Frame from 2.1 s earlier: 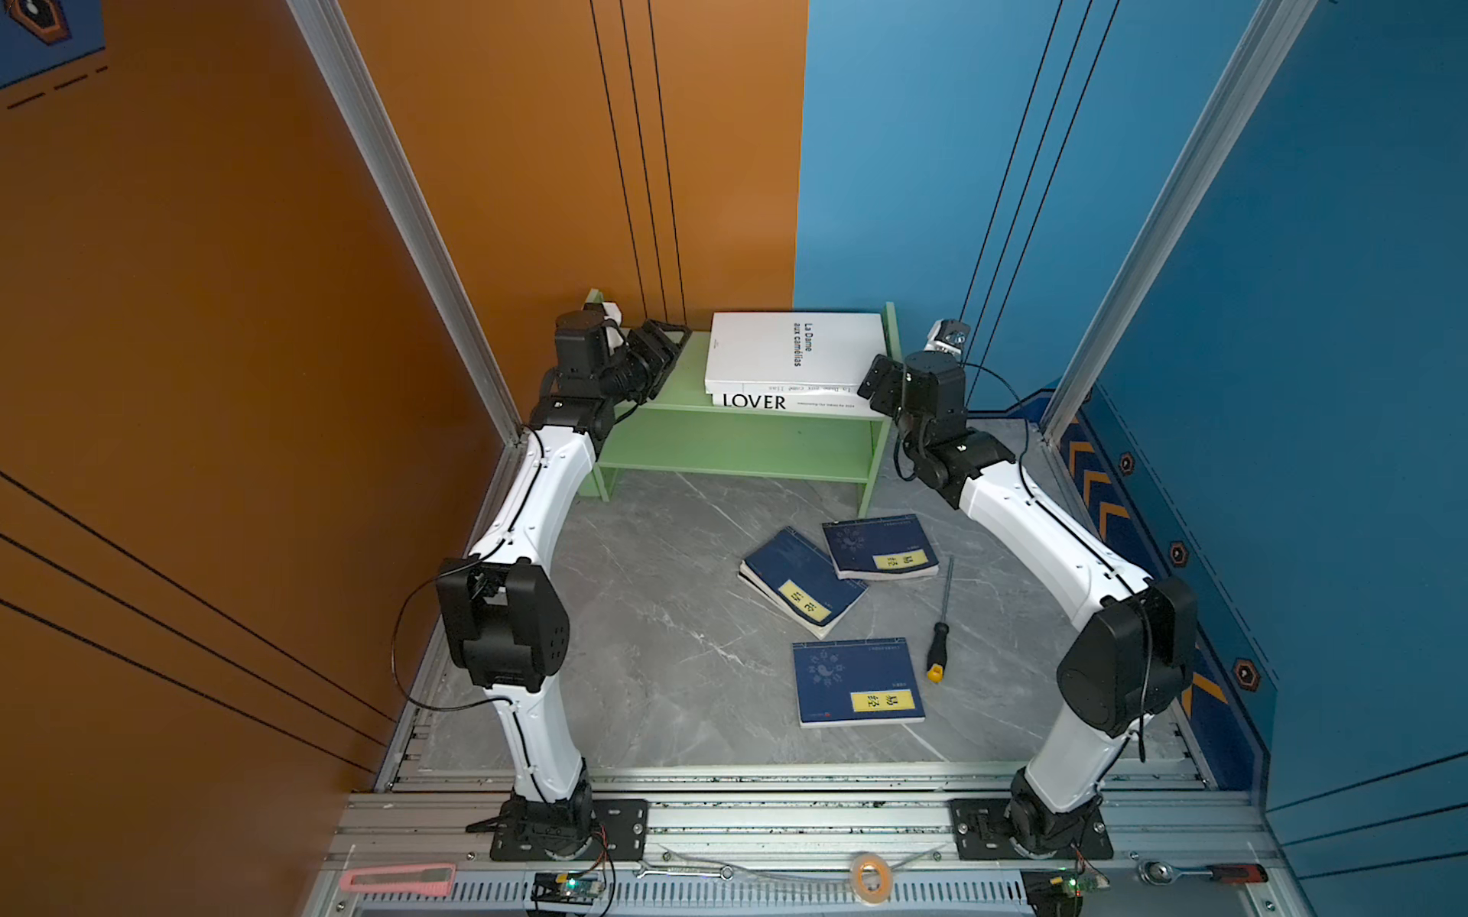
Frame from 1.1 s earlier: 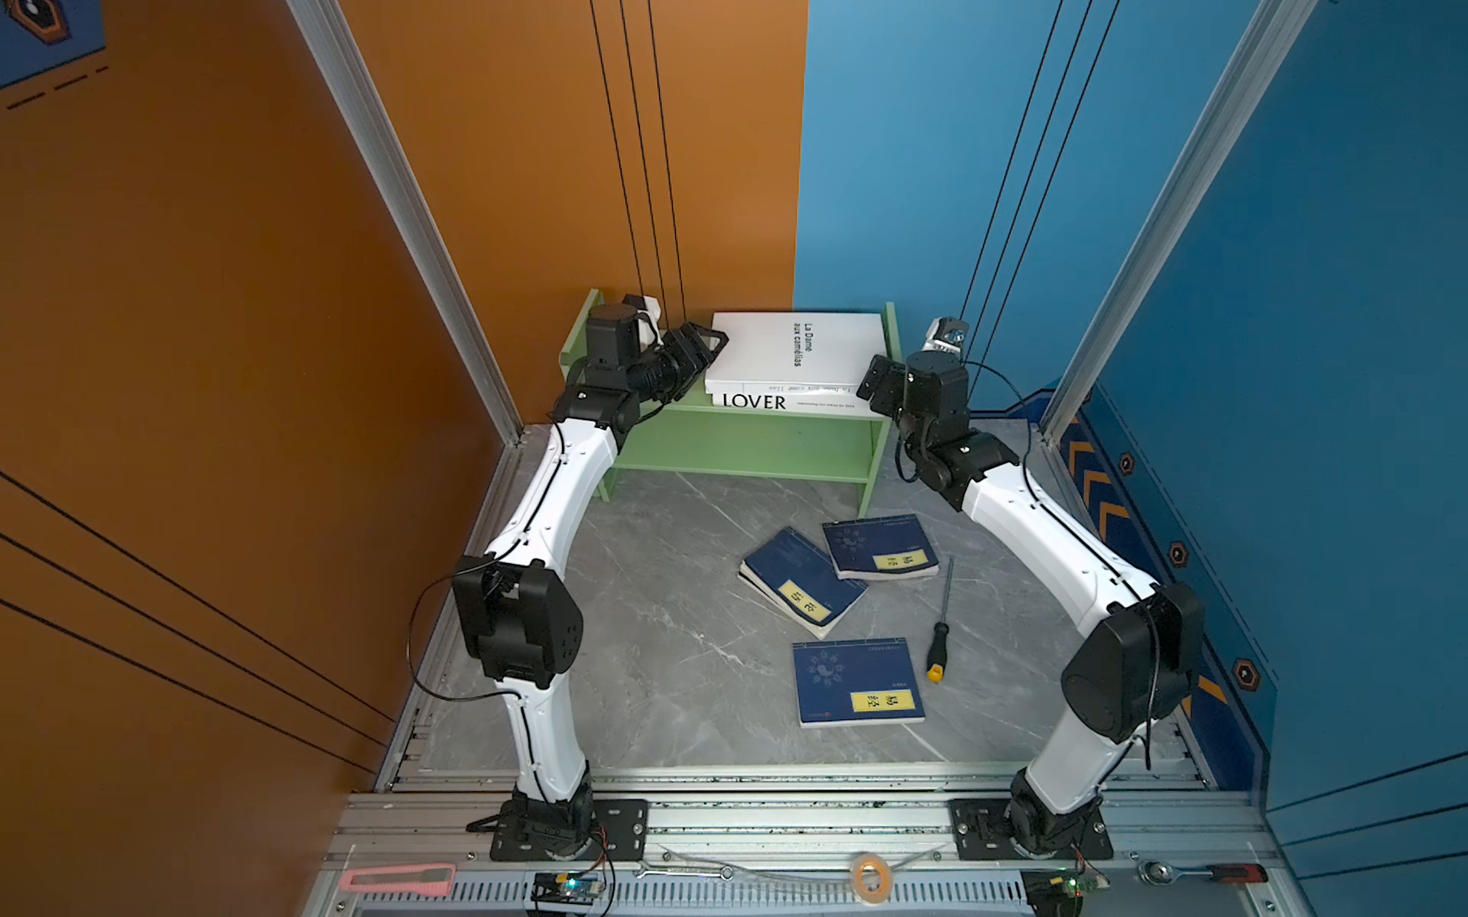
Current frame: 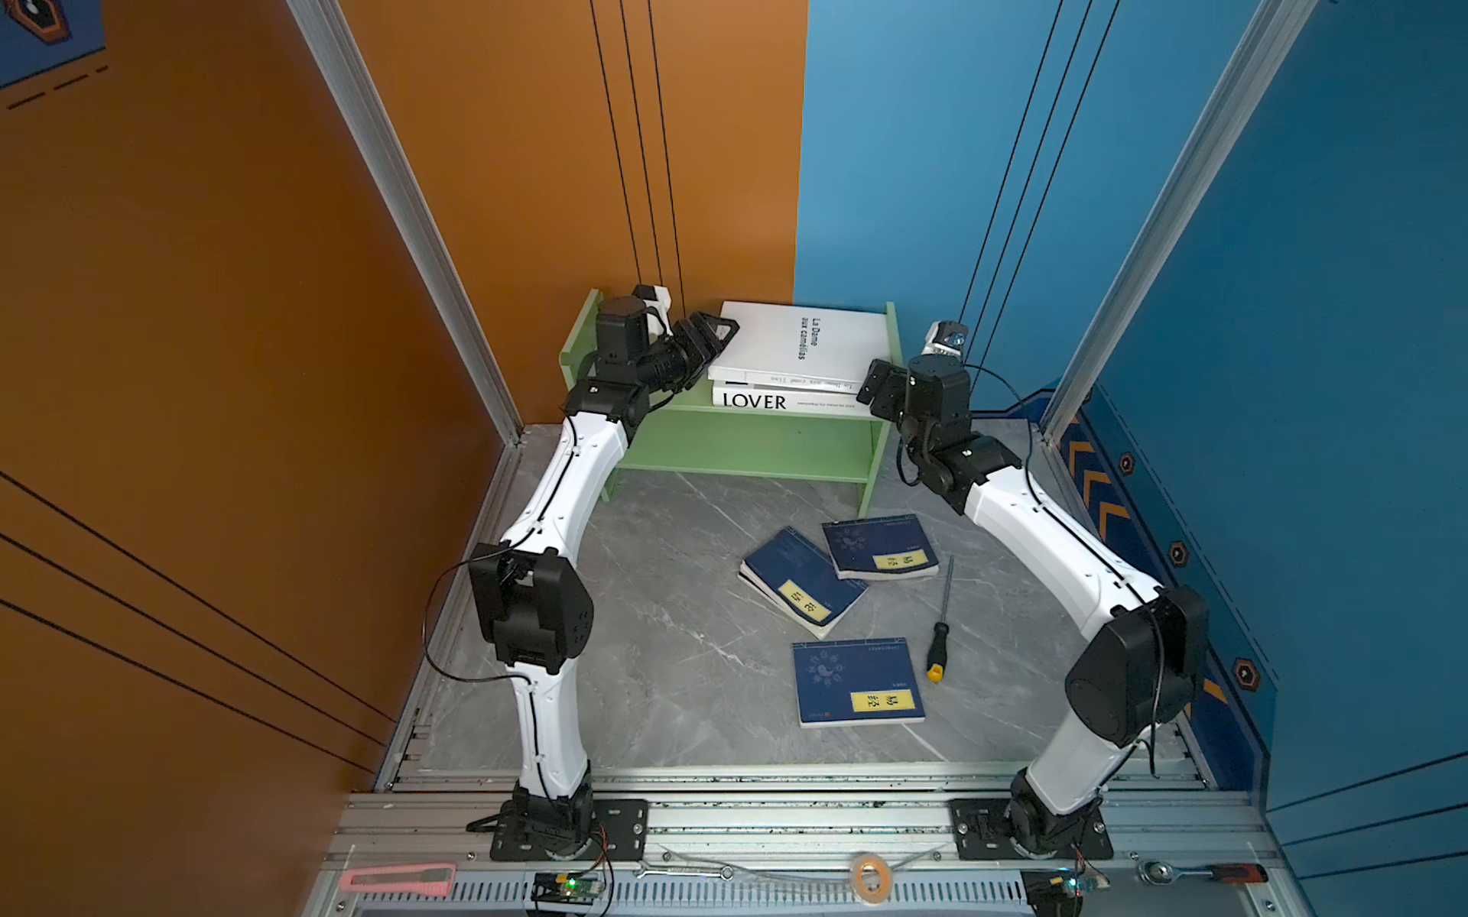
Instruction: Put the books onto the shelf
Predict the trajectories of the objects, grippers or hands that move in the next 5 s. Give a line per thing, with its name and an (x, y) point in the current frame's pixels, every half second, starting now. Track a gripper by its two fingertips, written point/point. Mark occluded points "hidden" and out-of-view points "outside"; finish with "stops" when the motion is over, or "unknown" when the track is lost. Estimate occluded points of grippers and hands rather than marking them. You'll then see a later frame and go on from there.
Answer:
blue book with bright yellow label: (858, 681) (858, 681) (858, 681) (858, 681) (858, 681) (858, 681) (853, 679) (853, 679) (850, 678) (840, 676) (819, 673)
robot's left gripper: (717, 350)/(738, 325) (706, 362)/(731, 332) (656, 405)/(691, 381) (746, 569)/(793, 578) (817, 643)/(860, 674) (815, 635)/(860, 665) (790, 637)/(836, 663) (758, 635)/(807, 651) (772, 630)/(819, 649) stops
robot's right gripper: (875, 363)/(929, 382) (882, 355)/(939, 374) (941, 357)/(1008, 378) (907, 530)/(967, 552) (897, 633)/(945, 674) (897, 651)/(930, 703) (876, 638)/(903, 689) (845, 607)/(878, 654) (868, 654)/(908, 702) (868, 659)/(904, 708) (843, 630)/(880, 675)

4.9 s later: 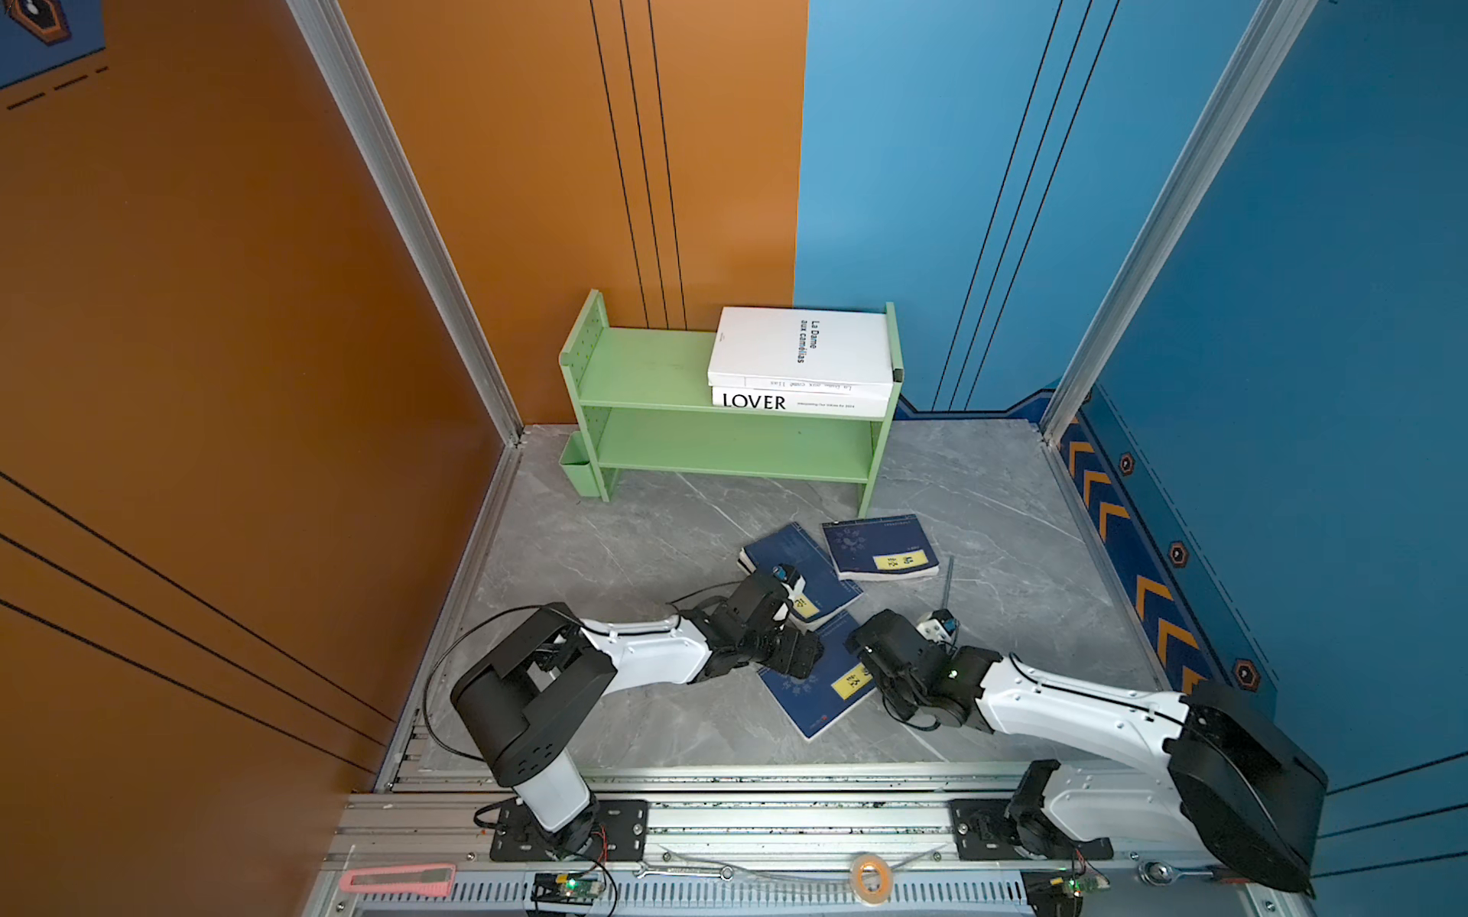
blue book with bright yellow label: (821, 674) (812, 670) (808, 669) (809, 675) (808, 676) (805, 664) (792, 594) (728, 391) (705, 327) stops
blue book with pale yellow label: (798, 573) (794, 569) (790, 567) (778, 564) stops
robot's left gripper: (775, 634)/(820, 653) (774, 641)/(817, 657) (786, 641)/(828, 651) (788, 652)/(820, 641) (796, 668)/(813, 658) (797, 668)/(800, 667) (789, 588)/(792, 587) (716, 378)/(717, 376) (695, 339)/(696, 336) stops
robot's right gripper: (852, 636)/(888, 682) (834, 641)/(875, 681) (840, 662)/(869, 681) (840, 656)/(861, 668) (829, 644)/(849, 656) (847, 643)/(871, 659) (897, 555)/(934, 586) (824, 452)/(845, 472) (752, 403)/(762, 417) (715, 392)/(723, 404) (714, 383)/(715, 386)

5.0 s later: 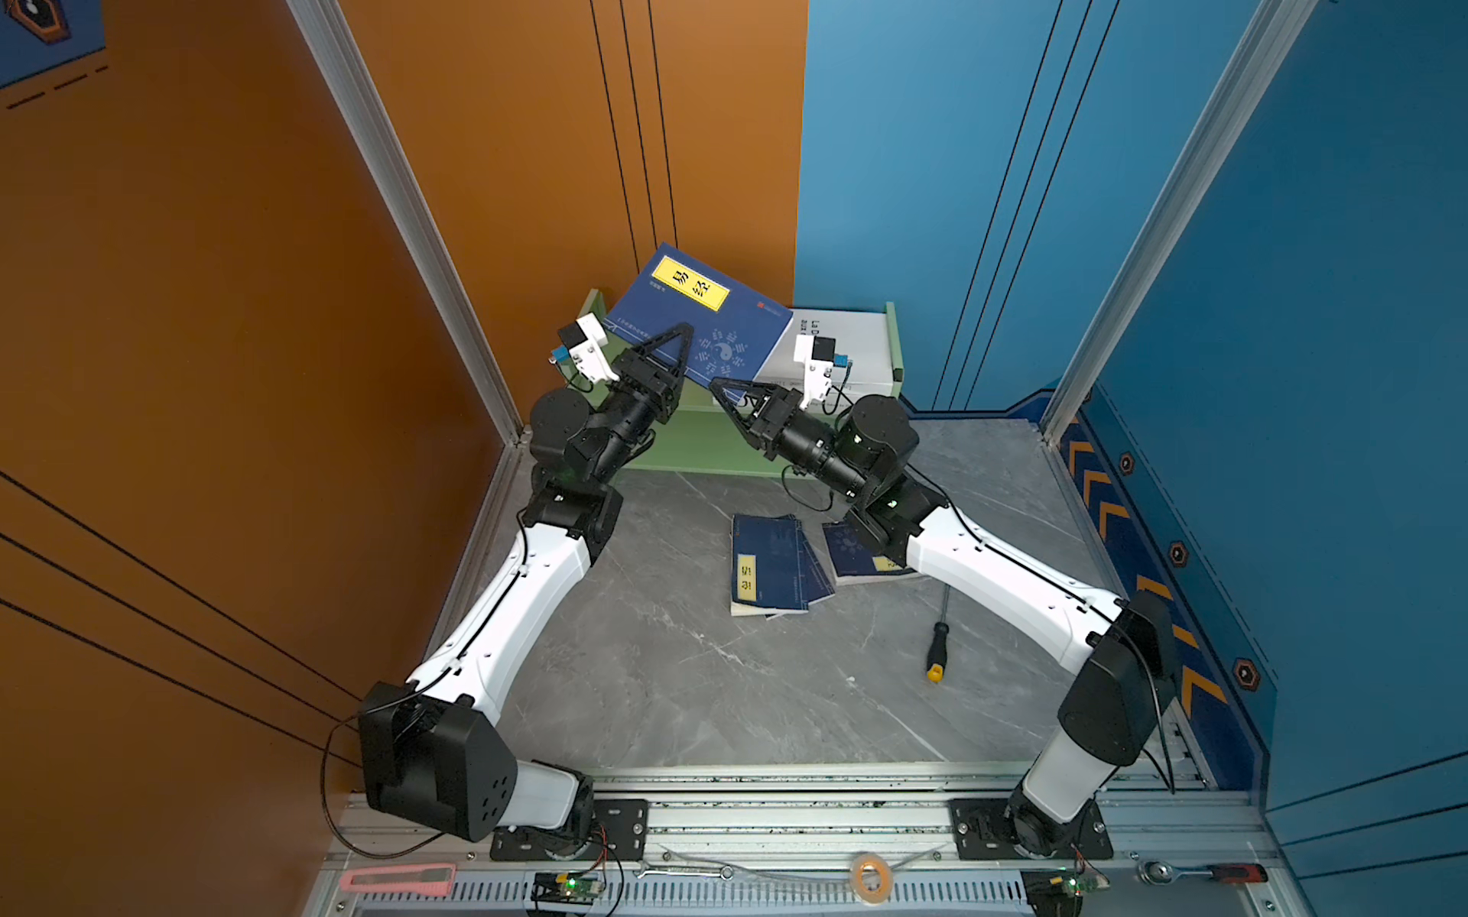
blue book with bright yellow label: (700, 319) (764, 316) (778, 330) (791, 316) (820, 320) (833, 330) (837, 323) (837, 323) (833, 329) (831, 338) (826, 347)
robot's left gripper: (690, 334)/(690, 328) (683, 341)/(684, 323) (704, 342)/(704, 329) (727, 329)/(729, 326) (770, 319)/(772, 316) (787, 334)/(789, 331) (795, 330)/(797, 327) (795, 331)/(797, 327) (793, 335)/(796, 332) (788, 344)/(794, 336) (756, 350)/(770, 330)
robot's right gripper: (714, 383)/(715, 386) (780, 372)/(780, 375) (800, 387)/(800, 389) (819, 374)/(821, 378) (922, 334)/(965, 369) (908, 347)/(961, 376) (898, 343)/(951, 371) (884, 345)/(936, 372) (872, 356)/(924, 379) stops

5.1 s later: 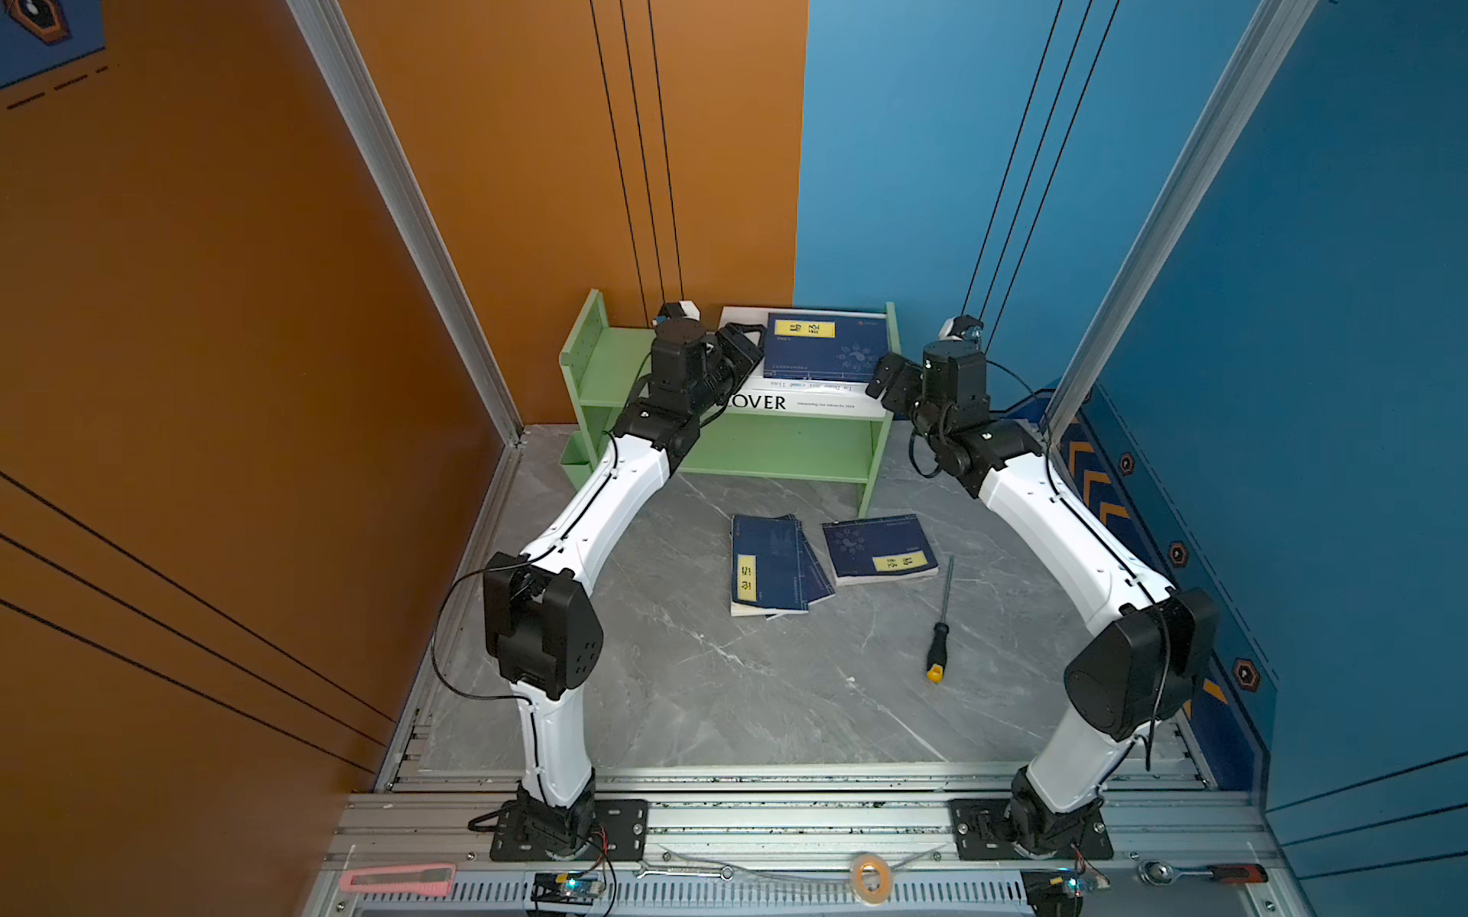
blue book with pale yellow label: (768, 564) (768, 564) (768, 564) (768, 564) (768, 564) (764, 563) (751, 559) (727, 553) (731, 562) (728, 531) (724, 501)
robot's left gripper: (752, 349)/(766, 329) (747, 333)/(769, 316) (719, 382)/(750, 373) (720, 522)/(757, 520) (729, 578)/(763, 572) (723, 588)/(749, 579) (726, 580)/(748, 572) (722, 582)/(742, 572) (717, 591)/(737, 580) (702, 579)/(722, 566) (625, 538)/(652, 518)
robot's right gripper: (881, 363)/(933, 387) (876, 362)/(929, 385) (880, 367)/(940, 381) (839, 522)/(894, 534) (781, 574)/(830, 585) (772, 567)/(813, 580) (759, 556)/(787, 573) (746, 534)/(757, 549) (734, 575)/(752, 586) (742, 579)/(747, 581) (739, 559)/(744, 559)

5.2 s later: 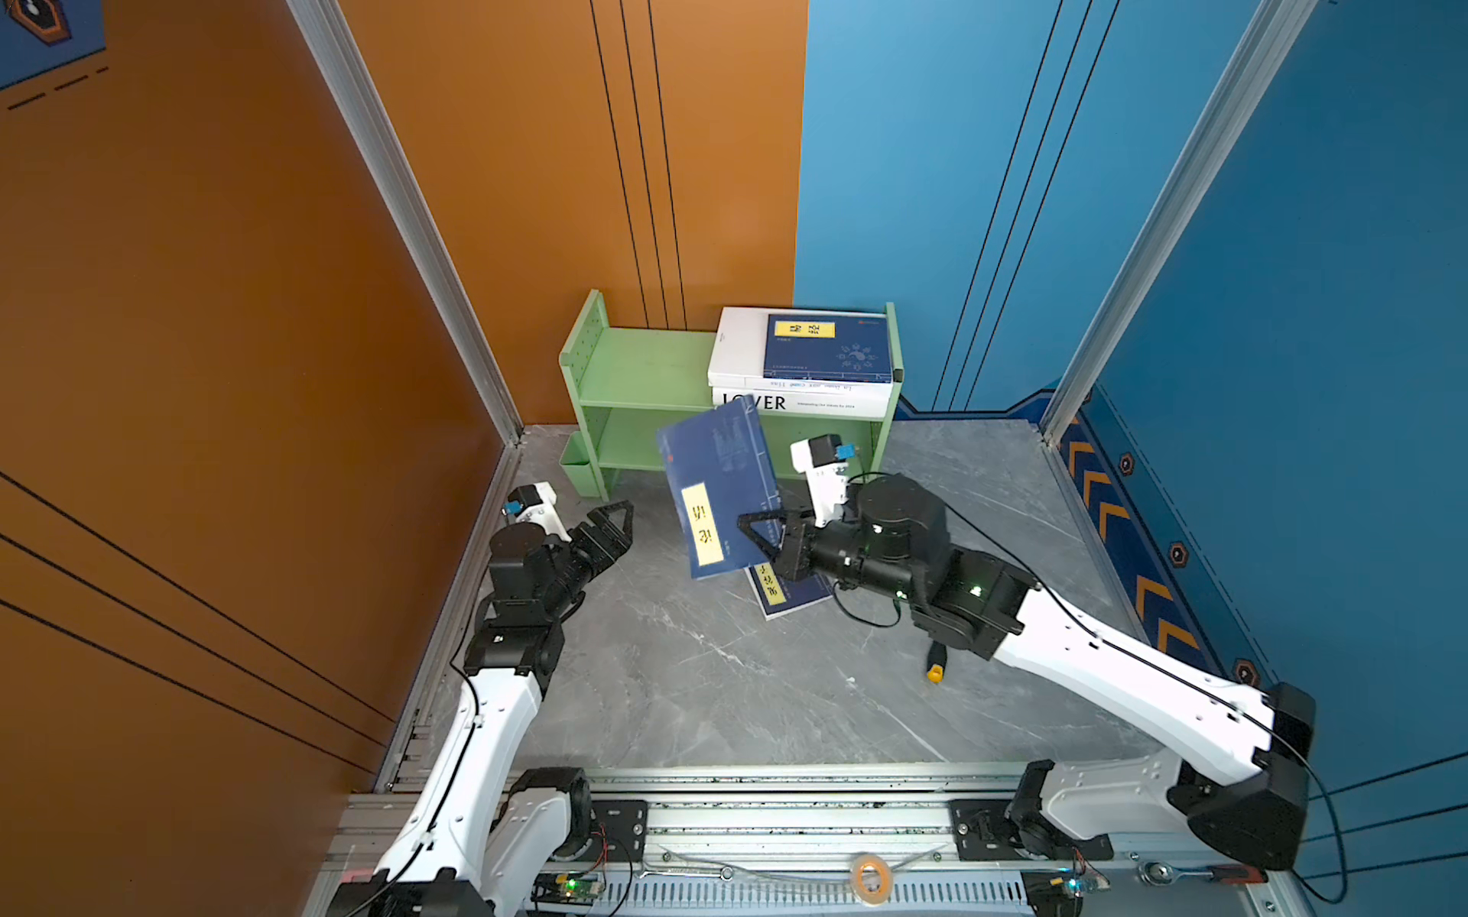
blue book with pale yellow label: (723, 488) (815, 351) (817, 322) (807, 314) (797, 305) (775, 326) (801, 355) (818, 363) (843, 344) (849, 323) (835, 310)
robot's left gripper: (599, 528)/(629, 505) (661, 466)/(682, 454) (764, 411)/(769, 405) (781, 371)/(780, 367) (768, 348)/(767, 347) (741, 363)/(741, 360) (771, 389)/(771, 387) (780, 386)/(780, 383) (747, 374)/(753, 354) (780, 381)/(788, 365) (786, 353)/(787, 351)
robot's right gripper: (741, 521)/(745, 519) (811, 390)/(815, 391) (807, 363)/(809, 366) (793, 356)/(795, 359) (820, 324)/(830, 343) (916, 346)/(926, 365) (884, 371)/(888, 387) (889, 367)/(889, 371) (903, 366)/(902, 370) (908, 345)/(908, 348) (898, 334)/(897, 349)

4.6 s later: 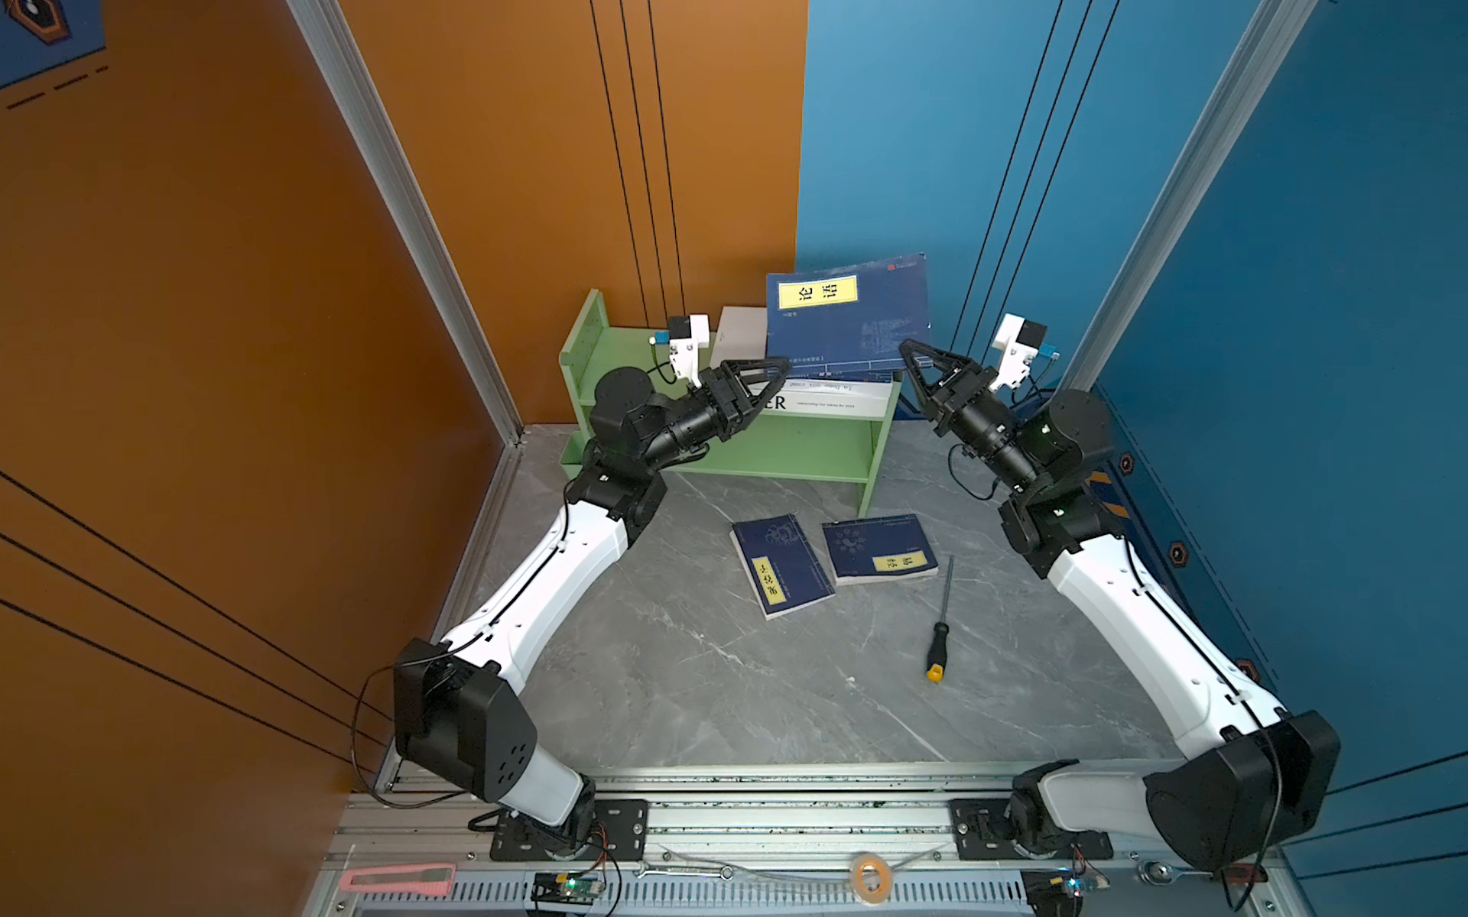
blue book with pale yellow label: (849, 319) (831, 308) (821, 305) (828, 319) (832, 325) (828, 323) (830, 326) stops
robot's left gripper: (784, 376)/(789, 365) (783, 350)/(784, 347) (773, 337)/(774, 334) (782, 348)/(784, 345) (786, 353)/(788, 350) (784, 351)/(786, 348) (785, 354)/(787, 351) (784, 357)/(787, 352) (763, 349)/(772, 335) (756, 342)/(766, 328) (720, 377)/(743, 359)
robot's right gripper: (904, 345)/(904, 348) (898, 328)/(902, 352) (938, 330)/(981, 360) (893, 350)/(942, 375) (892, 332)/(940, 356) (887, 335)/(934, 359) (881, 337)/(927, 361) (880, 350)/(925, 373) (879, 350)/(925, 373) (871, 351)/(919, 373) (892, 316)/(946, 328)

